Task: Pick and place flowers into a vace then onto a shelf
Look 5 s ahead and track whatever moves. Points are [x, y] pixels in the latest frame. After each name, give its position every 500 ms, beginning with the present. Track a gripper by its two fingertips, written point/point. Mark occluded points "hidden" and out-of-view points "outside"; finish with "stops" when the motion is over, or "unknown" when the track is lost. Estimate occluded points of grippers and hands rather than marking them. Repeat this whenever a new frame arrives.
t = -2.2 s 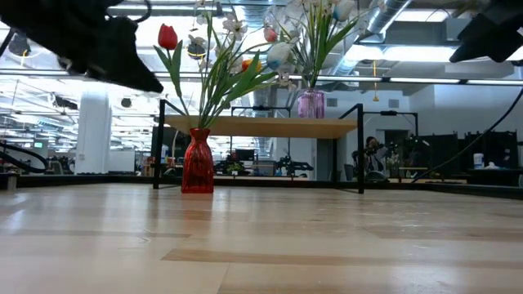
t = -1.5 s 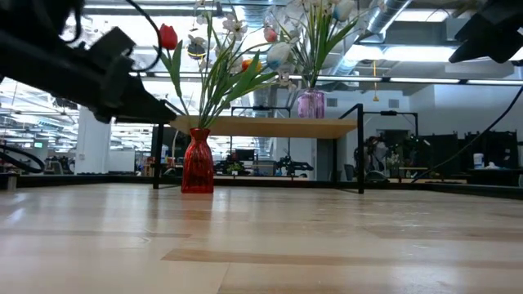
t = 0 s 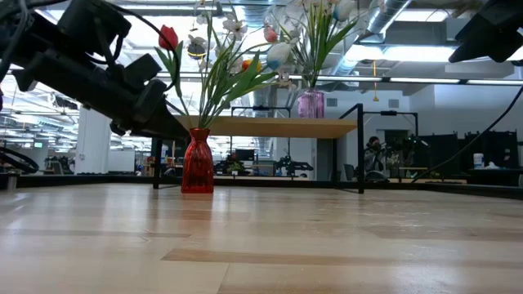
robot's left gripper: [181, 138]/[188, 136] [184, 137]/[192, 136] [185, 137]/[192, 138] [189, 141]/[196, 141] [193, 138]/[199, 137] [195, 140]/[200, 138] [196, 140]/[199, 139] [195, 141]/[198, 140] [195, 142]/[198, 141] [192, 145]/[194, 143] [171, 159]/[171, 156]

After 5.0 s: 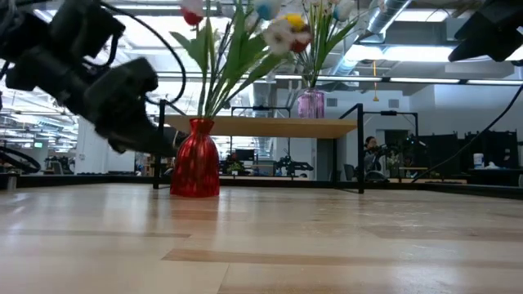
robot's left gripper: [171, 159]/[171, 156] [168, 153]/[169, 152] [171, 148]/[174, 146] [163, 148]/[158, 143] [169, 130]/[162, 129] [169, 135]/[159, 132] [183, 143]/[175, 144] [195, 154]/[188, 156] [198, 153]/[192, 154] [197, 155]/[193, 156] [196, 157]/[193, 156]

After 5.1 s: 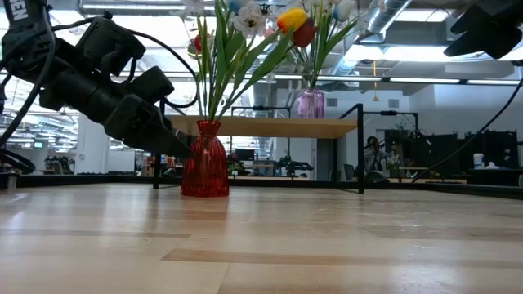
red glass vase: [206, 161] [212, 161] [218, 161] [223, 162] [222, 162] [227, 160] stops
robot's left gripper: [196, 158]/[193, 157] [213, 163]/[207, 166] [214, 164]/[209, 165] [213, 165]/[209, 165] [207, 170]/[204, 170] [208, 160]/[207, 159] [212, 141]/[212, 141] [193, 135]/[190, 133] [205, 130]/[204, 126] [213, 123]/[208, 116] [230, 134]/[225, 126]

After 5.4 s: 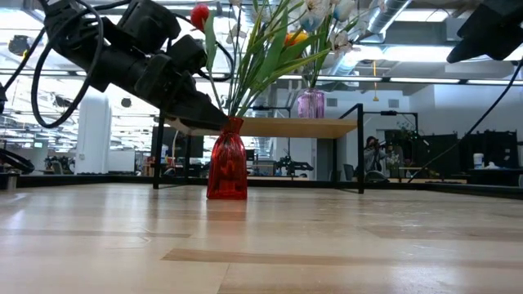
red glass vase: [228, 160] [228, 160] [228, 160] [228, 160] [228, 160] [224, 145] [213, 109] [203, 72] [199, 59] [218, 79] [217, 96]
robot's left gripper: [235, 129]/[228, 122] [237, 125]/[229, 119] [237, 125]/[229, 119] [239, 129]/[231, 123] [245, 133]/[238, 127] [242, 132]/[237, 128] [239, 101]/[234, 96] [210, 52]/[210, 46] [201, 42]/[206, 37] [228, 60]/[234, 57] [222, 82]/[230, 80]
robot's right gripper: [459, 36]/[449, 59] [459, 35]/[448, 58] [459, 35]/[448, 58] [459, 35]/[448, 58] [459, 35]/[448, 58] [460, 35]/[448, 58] [459, 35]/[448, 58] [459, 36]/[447, 58] [453, 35]/[443, 56] [434, 44]/[430, 62] [432, 45]/[429, 62]

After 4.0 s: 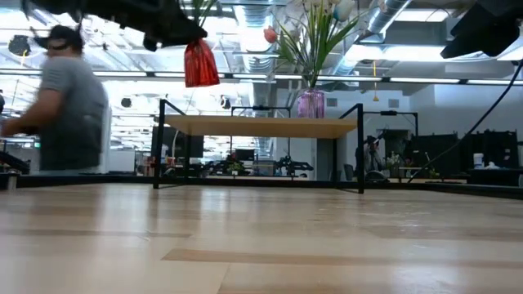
red glass vase: [199, 59] [218, 79] [217, 96] stops
robot's left gripper: [201, 42]/[206, 37] [228, 60]/[234, 57] [222, 82]/[230, 80] [219, 87]/[227, 85] [218, 90]/[228, 88] [208, 80]/[219, 77] [188, 63]/[198, 59] [167, 23]/[161, 4] [146, 40]/[128, 19] [125, 53]/[100, 34] [109, 45]/[74, 25]
robot's right gripper: [453, 35]/[443, 56] [434, 44]/[430, 62] [432, 45]/[429, 62] [432, 45]/[429, 62] [432, 45]/[429, 62] [432, 45]/[429, 62] [432, 45]/[429, 62] [426, 45]/[425, 60] [422, 39]/[423, 54] outside/[451, 12] [480, 20]/[447, 43]

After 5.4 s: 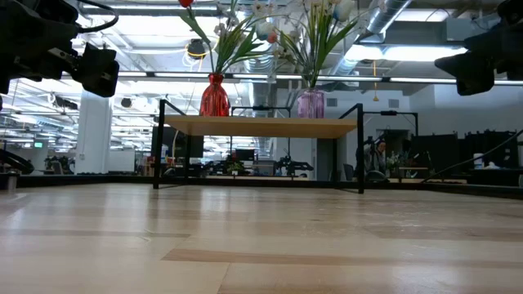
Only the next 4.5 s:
robot's right gripper: [463, 46]/[436, 63] [443, 54]/[426, 73] stops

